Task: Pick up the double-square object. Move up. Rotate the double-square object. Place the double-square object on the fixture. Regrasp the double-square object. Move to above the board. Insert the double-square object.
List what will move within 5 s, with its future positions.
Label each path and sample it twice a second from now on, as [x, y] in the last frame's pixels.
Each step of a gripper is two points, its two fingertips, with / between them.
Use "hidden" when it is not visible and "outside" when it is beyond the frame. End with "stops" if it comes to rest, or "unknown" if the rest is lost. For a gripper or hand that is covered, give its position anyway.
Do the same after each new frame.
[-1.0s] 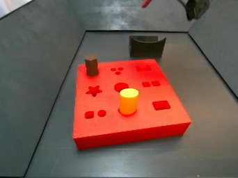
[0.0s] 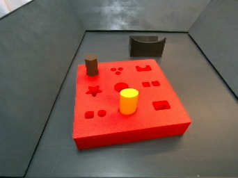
red double-square peg: hidden hidden hidden [127, 0] [140, 11] [138, 26] [149, 35] [153, 46] [157, 57] [158, 65] [157, 72]
gripper: outside outside outside outside [154, 3]/[133, 0] [148, 25]/[131, 21] [158, 35]/[143, 30] [166, 49]/[154, 43] [160, 60]/[153, 53] [157, 65]/[152, 58] [158, 72]/[153, 65]

